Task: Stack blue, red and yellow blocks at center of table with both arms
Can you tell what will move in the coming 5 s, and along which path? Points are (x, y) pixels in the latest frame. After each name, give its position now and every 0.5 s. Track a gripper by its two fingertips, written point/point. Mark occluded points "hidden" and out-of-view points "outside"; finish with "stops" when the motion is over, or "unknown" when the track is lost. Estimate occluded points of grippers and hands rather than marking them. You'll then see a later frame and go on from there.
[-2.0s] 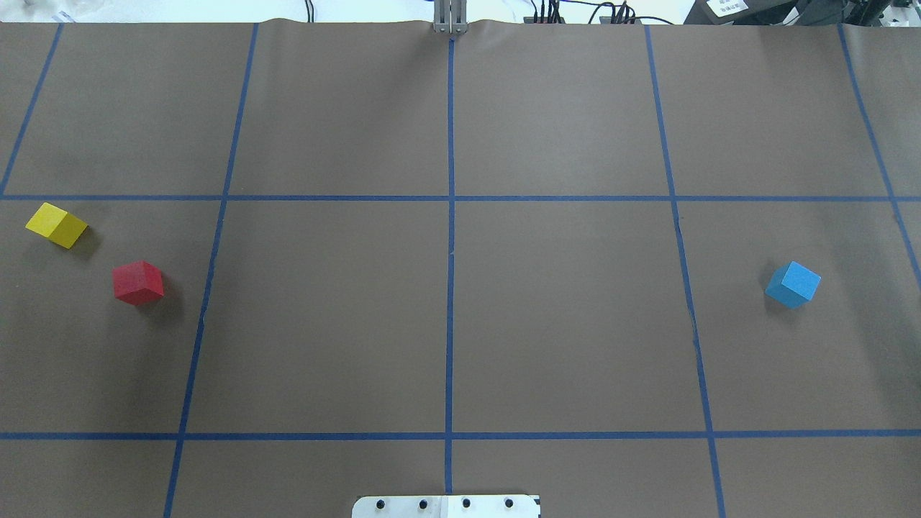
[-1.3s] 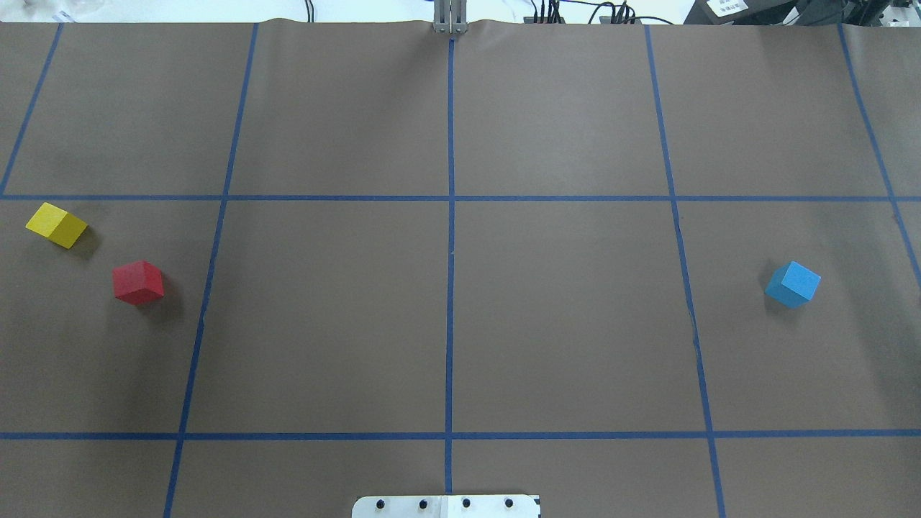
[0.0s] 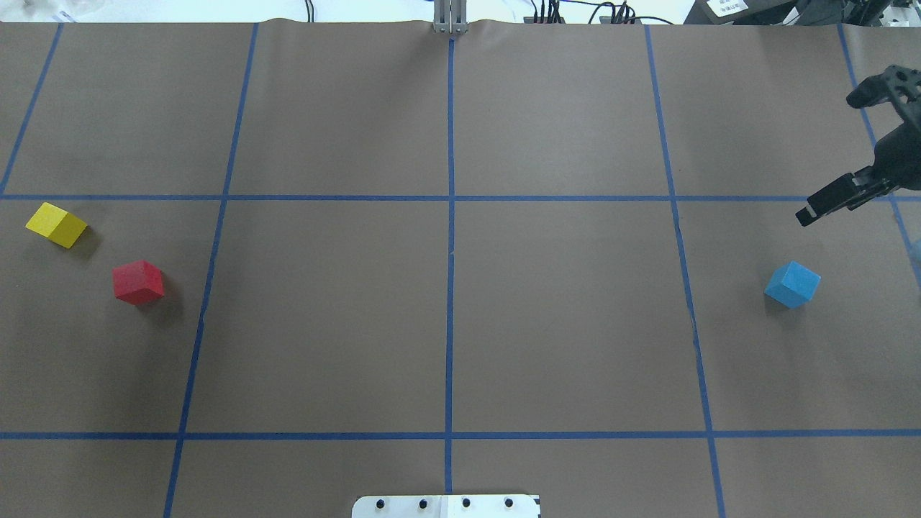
blue block: (793, 285) (793, 285) (793, 285) (793, 285) (793, 285) (794, 284) (770, 256) (689, 211) (566, 208) (466, 210) (455, 228)
robot's right gripper: (798, 241)/(839, 220) (796, 272)/(826, 240) (771, 286)/(799, 253) (762, 282)/(790, 250) (770, 289)/(798, 258) (775, 286)/(791, 269) (767, 261)/(786, 246) (668, 191)/(695, 181) (502, 173)/(533, 173) (449, 202)/(478, 205) (437, 231)/(466, 232)

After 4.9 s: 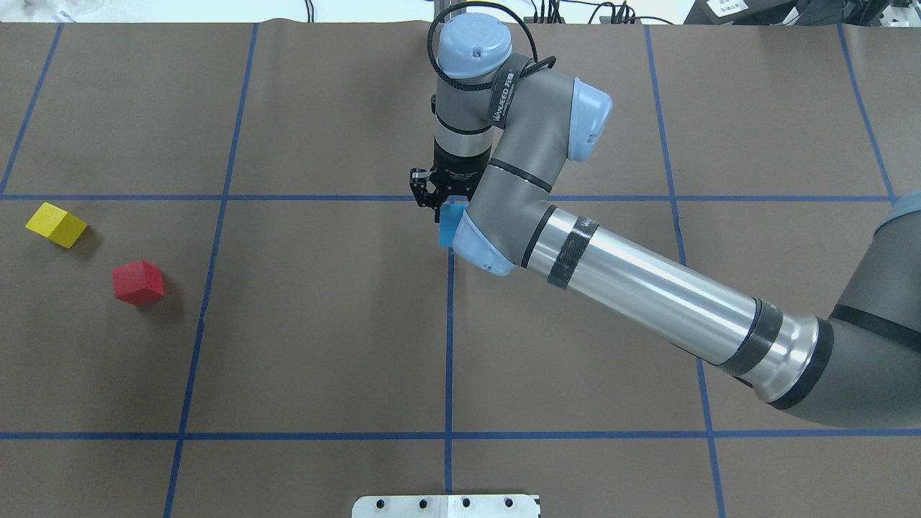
blue block: (456, 226) (449, 243) (448, 247) (446, 253) stops
robot's left gripper: outside outside outside outside outside outside/(28, 186) (45, 219)/(105, 206) (86, 225)/(140, 214) (109, 243)/(163, 234) (112, 258)/(166, 250) (106, 272)/(161, 264)
robot's right gripper: (438, 229)/(467, 230) (434, 236)/(462, 236) (433, 240)/(462, 240) (430, 240)/(467, 240) (439, 208)/(493, 210) (519, 173)/(573, 175) (548, 167)/(601, 167) (549, 168)/(602, 167) (554, 171)/(607, 170) (556, 170)/(609, 170) (562, 173)/(615, 172)

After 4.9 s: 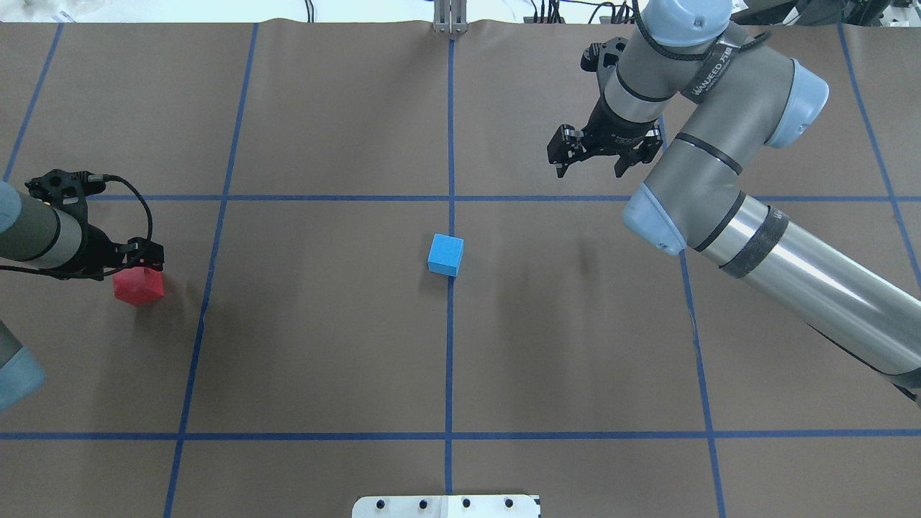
red block: (138, 283) (139, 283) (135, 285) (200, 264) (291, 246) (363, 247) (434, 247) (443, 247) (443, 246) (442, 237) (442, 239)
robot's left gripper: (105, 271)/(160, 263) (115, 282)/(167, 275) (125, 288)/(157, 283) (169, 263)/(205, 260) (338, 244)/(374, 246) (421, 247)/(454, 253) (431, 244)/(461, 255) (431, 244)/(462, 254) (429, 241)/(459, 249) stops
robot's right gripper: (561, 172)/(614, 172) (564, 174)/(617, 174) (567, 172)/(619, 172) (603, 162)/(656, 160) (668, 148)/(722, 144) (721, 140)/(776, 136) (732, 143)/(786, 140) stops

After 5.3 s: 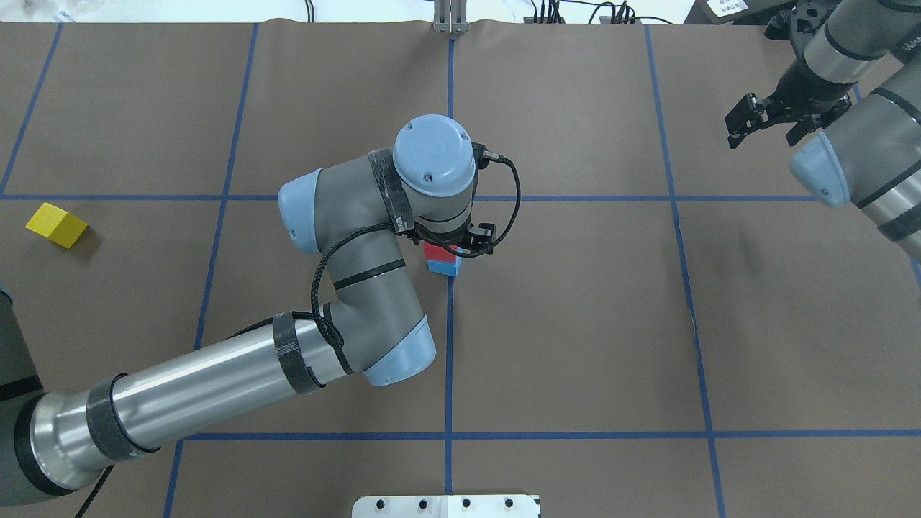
robot's left gripper: (424, 238)/(468, 248) (426, 234)/(480, 245) (352, 174)/(413, 186) (140, 144)/(197, 161) (65, 137)/(116, 153) (41, 149)/(89, 167) (29, 164)/(77, 181) (31, 170)/(80, 183) (40, 183)/(88, 195) (41, 198)/(88, 211) (33, 215)/(78, 228)

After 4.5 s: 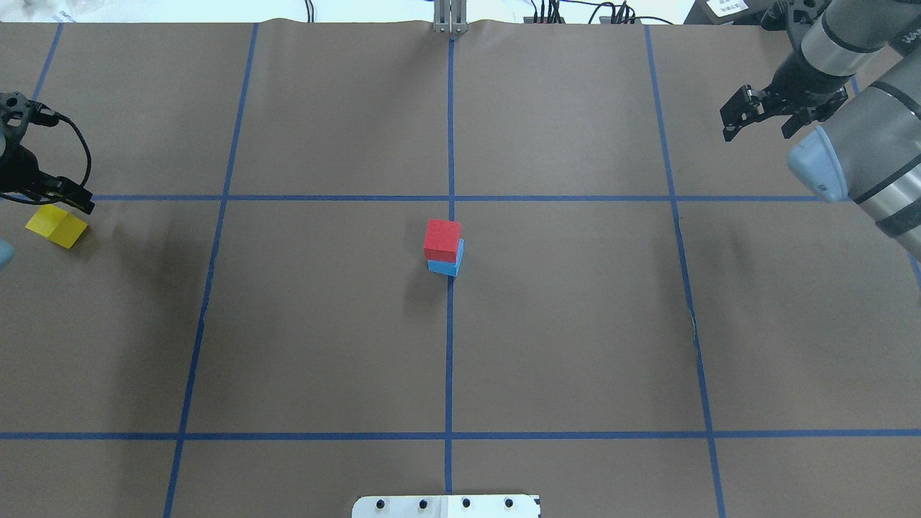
yellow block: (56, 224) (56, 224) (57, 224) (69, 213) (124, 177) (258, 157) (381, 175) (438, 199) (442, 210) (446, 219) (444, 222)
robot's left gripper: (40, 199)/(87, 212) (33, 216)/(78, 228) (37, 220)/(76, 231) (51, 219)/(78, 226) (107, 167)/(141, 172) (306, 158)/(343, 161) (413, 191)/(449, 194) (430, 210)/(464, 213) (433, 224)/(467, 228) (430, 220)/(464, 224) (424, 224)/(457, 227)
robot's right gripper: (727, 137)/(782, 134) (726, 135)/(781, 132) (727, 135)/(782, 132) (728, 135)/(783, 132) (732, 135)/(787, 132) (746, 132)/(802, 130) stops

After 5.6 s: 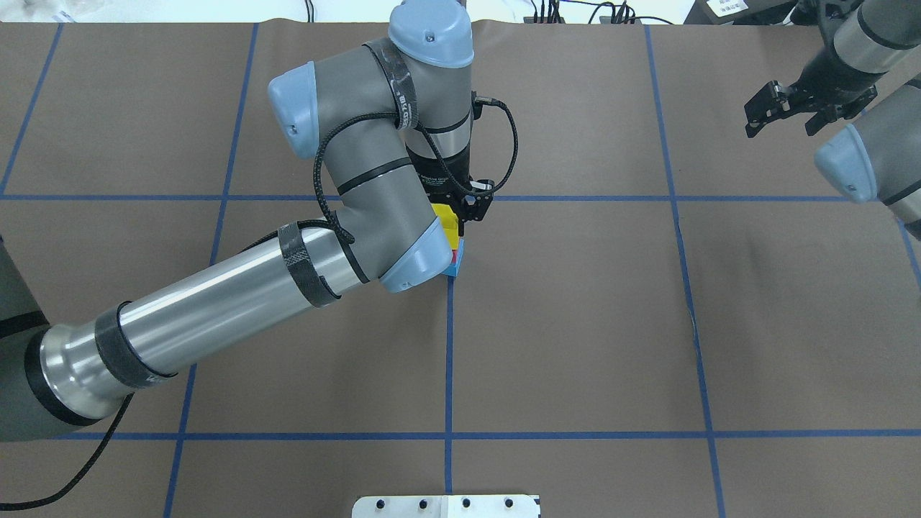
robot's left gripper: (426, 227)/(459, 231) (414, 222)/(471, 229) (400, 194)/(463, 200) (159, 170)/(223, 184) outside outside outside outside stops
robot's right gripper: (750, 133)/(806, 131) (750, 133)/(805, 130) (761, 124)/(817, 123) (777, 121)/(834, 118) (843, 134)/(903, 131) outside outside outside outside stops

